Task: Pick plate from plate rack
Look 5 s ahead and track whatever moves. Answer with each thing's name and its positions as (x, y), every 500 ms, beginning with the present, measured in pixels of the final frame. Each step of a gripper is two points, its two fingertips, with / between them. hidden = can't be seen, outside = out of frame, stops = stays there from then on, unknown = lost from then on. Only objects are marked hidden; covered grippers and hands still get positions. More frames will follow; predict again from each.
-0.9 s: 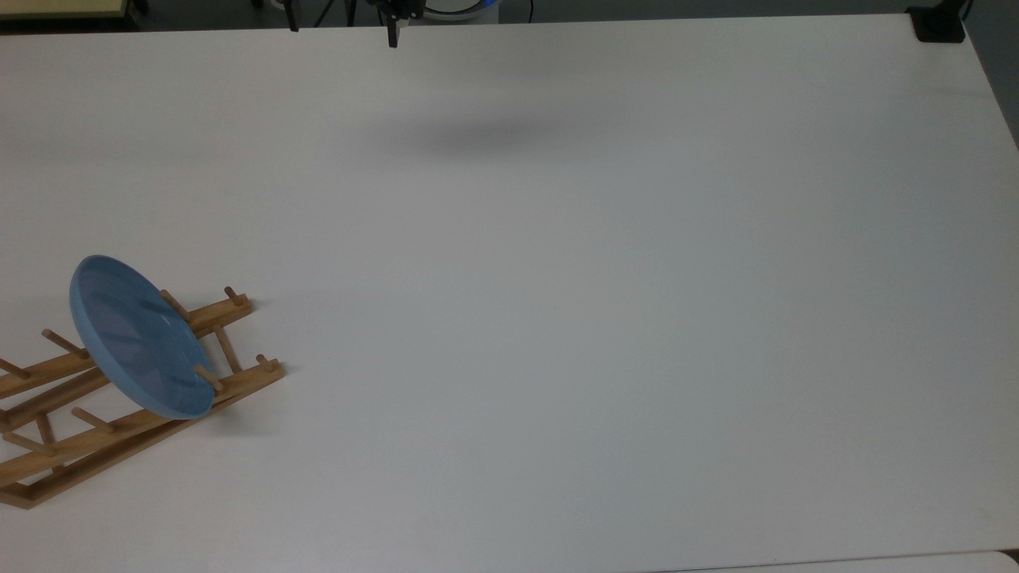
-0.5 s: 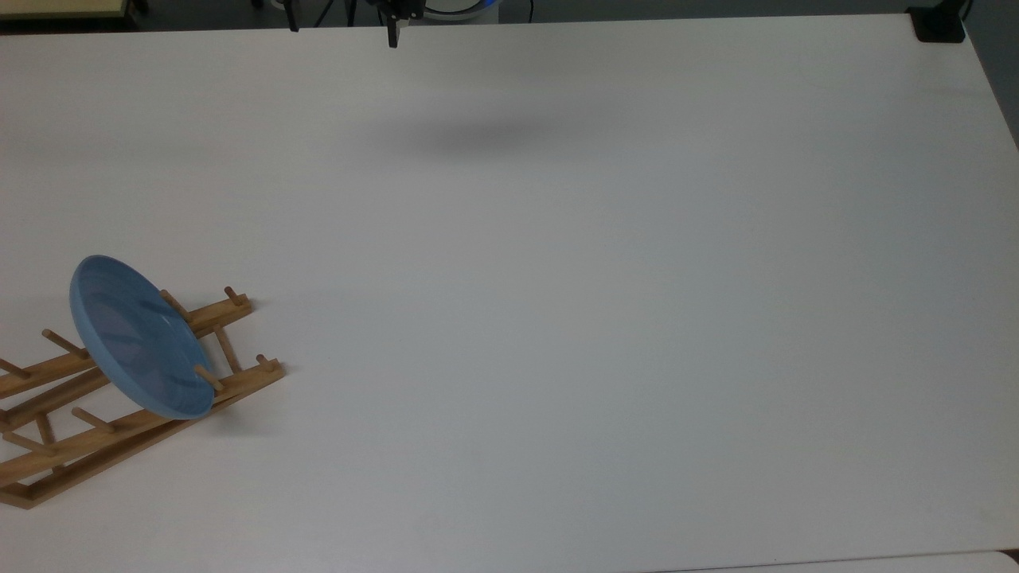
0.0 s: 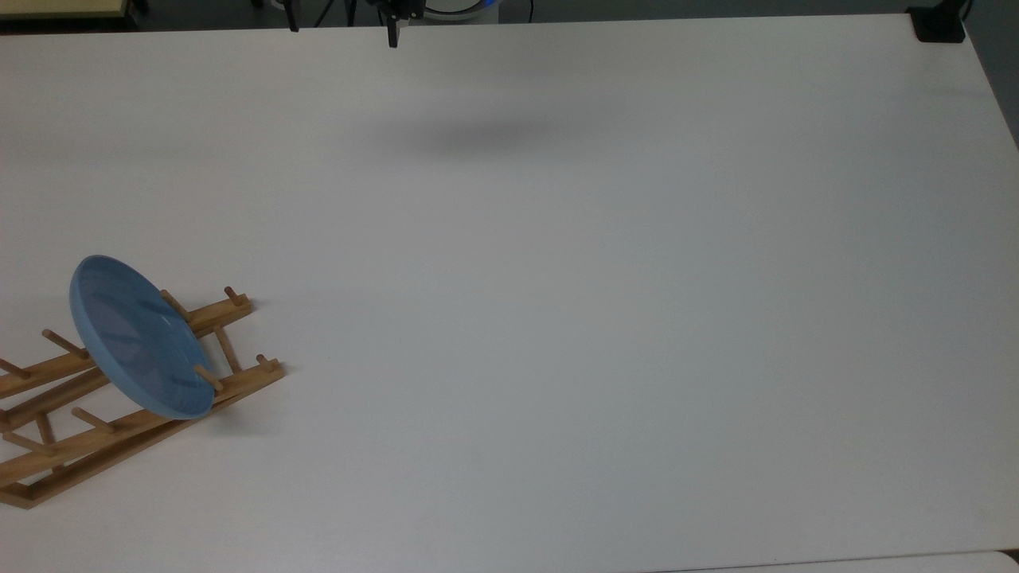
blue plate: (143, 337) (143, 337) (143, 337) (143, 337) (143, 337) (141, 340) (140, 341) (143, 338) (149, 326) (105, 294) (164, 258)
gripper: (299, 26)/(389, 41) (302, 41)/(392, 54) (311, 83)/(401, 95) (292, 161)/(384, 174) (102, 172)/(172, 198) (46, 237)/(87, 255) (49, 242)/(90, 260) (83, 263)/(110, 273) (81, 264)/(88, 266) outside/(2, 213) (65, 196)/(71, 198)

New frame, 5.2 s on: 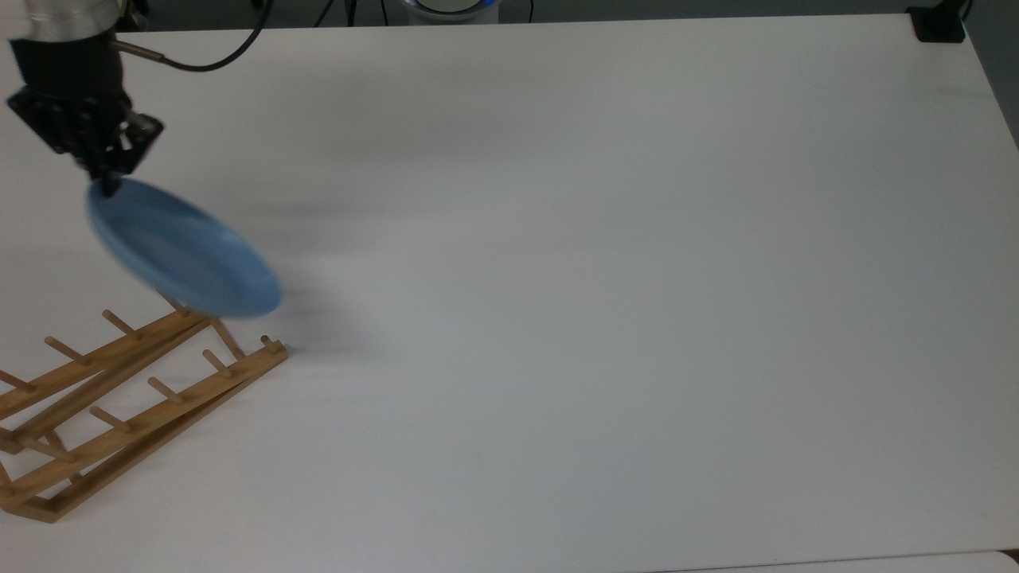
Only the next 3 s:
blue plate: (183, 247) (311, 167) (410, 153) (427, 145) stops
gripper: (106, 190)/(113, 191) (221, 151)/(227, 150) (341, 173)/(345, 170) (353, 179)/(371, 166) (298, 182)/(363, 155) (264, 109)/(345, 88) (263, 28)/(355, 35)

